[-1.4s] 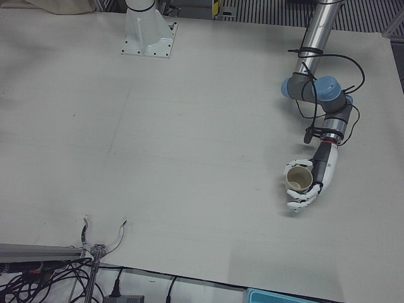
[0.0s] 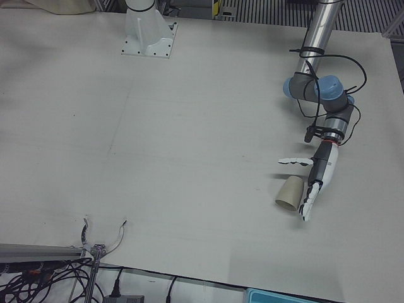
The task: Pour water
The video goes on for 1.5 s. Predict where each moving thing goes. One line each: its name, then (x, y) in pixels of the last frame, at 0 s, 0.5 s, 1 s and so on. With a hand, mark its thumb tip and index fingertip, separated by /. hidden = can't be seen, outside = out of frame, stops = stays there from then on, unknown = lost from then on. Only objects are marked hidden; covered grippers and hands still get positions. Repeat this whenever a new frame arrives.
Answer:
beige paper cup: (290, 194) (290, 195) (284, 193) (280, 191)
white five-fingered robot hand: (278, 161)/(304, 215) (278, 162)/(301, 214) (278, 157)/(300, 209) (278, 152)/(300, 204)

